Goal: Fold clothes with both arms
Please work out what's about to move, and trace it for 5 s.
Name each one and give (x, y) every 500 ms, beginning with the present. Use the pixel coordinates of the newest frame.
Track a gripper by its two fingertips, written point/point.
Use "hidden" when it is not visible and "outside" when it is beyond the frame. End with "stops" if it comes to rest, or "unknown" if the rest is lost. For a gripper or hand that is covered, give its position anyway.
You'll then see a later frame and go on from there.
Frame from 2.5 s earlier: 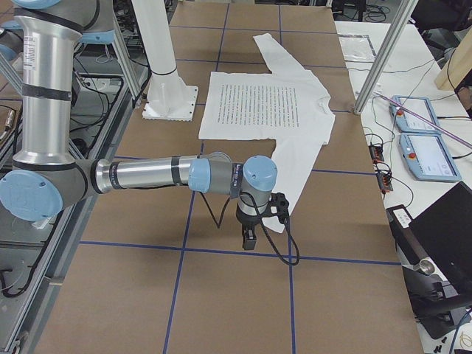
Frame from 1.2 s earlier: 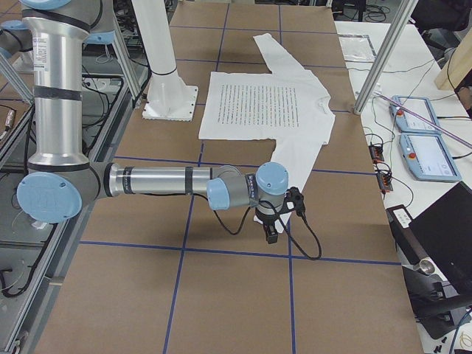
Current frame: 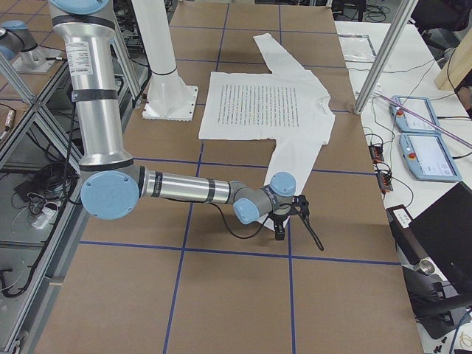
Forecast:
white long-sleeved printed shirt: (276, 117) (276, 117) (275, 116) (275, 114) (273, 111) (271, 105) stops
robot's right gripper: (274, 216)/(278, 237) (273, 220)/(275, 232) (274, 225)/(274, 226) (280, 198)/(280, 198) (296, 129)/(296, 129) (298, 75)/(298, 75) (285, 64)/(285, 65) (277, 62)/(277, 63) (273, 61)/(273, 61) (272, 57)/(272, 58) (273, 62)/(273, 62)

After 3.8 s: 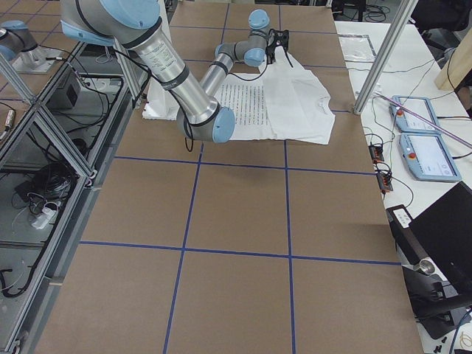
robot's left gripper: outside/(277, 3) outside/(278, 3) outside/(278, 3) outside/(279, 3) outside/(281, 4) outside/(283, 6) (282, 15)/(280, 20) (271, 26)/(272, 32) (265, 28)/(266, 35) (262, 32)/(262, 38) (261, 34)/(261, 39)
robot's right gripper: (274, 61)/(274, 61) (271, 59)/(271, 59) (273, 58)/(273, 59) (274, 67)/(274, 67) (270, 68)/(270, 69) (270, 60)/(269, 72) (281, 68)/(278, 81) (293, 92)/(293, 105) (296, 118)/(300, 133) stops

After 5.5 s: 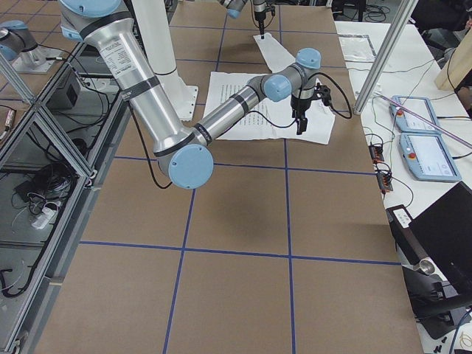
robot's left gripper: (261, 35)/(262, 39) (263, 37)/(263, 38) (265, 37)/(265, 37) (279, 39)/(279, 39) (299, 44)/(299, 44) (309, 53)/(309, 53) (299, 65)/(299, 65) (294, 75)/(295, 76) (279, 95)/(279, 95) (273, 107)/(273, 107) (276, 112)/(276, 112)
robot's right gripper: (294, 118)/(299, 134) (293, 119)/(298, 135) (292, 123)/(297, 139) (288, 129)/(292, 146) (281, 138)/(285, 155) (281, 140)/(285, 157) (281, 141)/(286, 158) (282, 143)/(286, 159) (283, 145)/(287, 162) stops

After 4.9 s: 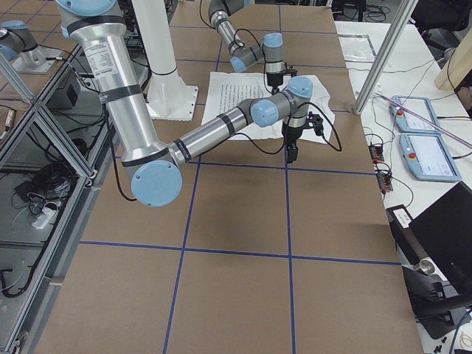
robot's left gripper: (275, 112)/(275, 112) (282, 113)/(282, 113) (284, 113)/(284, 113) (284, 111)/(284, 114) (287, 102)/(286, 107) (281, 82)/(279, 87) (267, 59)/(263, 65) (254, 43)/(251, 49) stops
robot's right gripper: (285, 145)/(289, 162) (287, 146)/(290, 163) (288, 148)/(292, 165) (290, 151)/(294, 168) (290, 143)/(294, 160) (279, 123)/(279, 140) (252, 111)/(250, 127) (222, 115)/(219, 129) (211, 123)/(208, 136) (207, 127)/(204, 140) (207, 128)/(203, 141)

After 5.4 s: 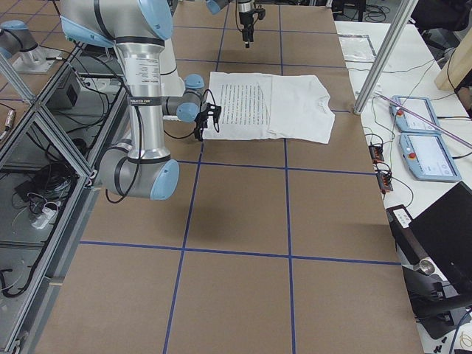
robot's left gripper: (251, 43)/(247, 48) (251, 43)/(248, 48) (252, 43)/(248, 49) (252, 43)/(248, 49) (250, 44)/(247, 50) (230, 57)/(230, 63) (215, 66)/(217, 72) (208, 70)/(210, 77) stops
robot's right gripper: (205, 128)/(201, 141) (204, 133)/(201, 142) (204, 135)/(202, 141) (203, 136)/(203, 136) (205, 133)/(205, 134) (207, 127)/(207, 128) (211, 125)/(211, 126) (213, 124)/(213, 124) stops

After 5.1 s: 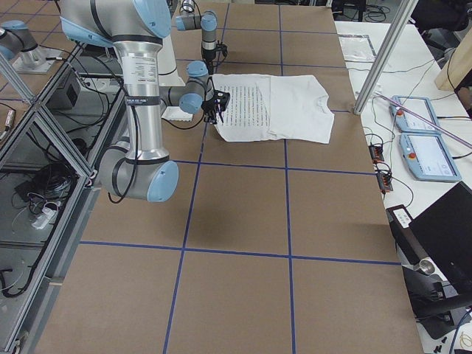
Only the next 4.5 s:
white long-sleeved printed shirt: (269, 108) (269, 108) (270, 108) (270, 108) (261, 105) (252, 103) (253, 103) (255, 103) (260, 103) (266, 105)
robot's left gripper: (208, 73)/(210, 79) (209, 74)/(210, 79) (209, 76)/(210, 79) (211, 77)/(211, 77) (213, 70)/(213, 71) (197, 58)/(197, 58) (188, 51)/(188, 51) (208, 44)/(208, 44) (232, 47)/(232, 48) (258, 53)/(258, 53)
robot's right gripper: (215, 123)/(215, 124) (216, 123)/(215, 124) (216, 123)/(216, 124) (216, 123)/(216, 123) (214, 117)/(214, 118) (195, 110)/(195, 111) (185, 104)/(185, 104) (211, 98)/(211, 99) (248, 99)/(248, 100) (272, 105)/(272, 105)

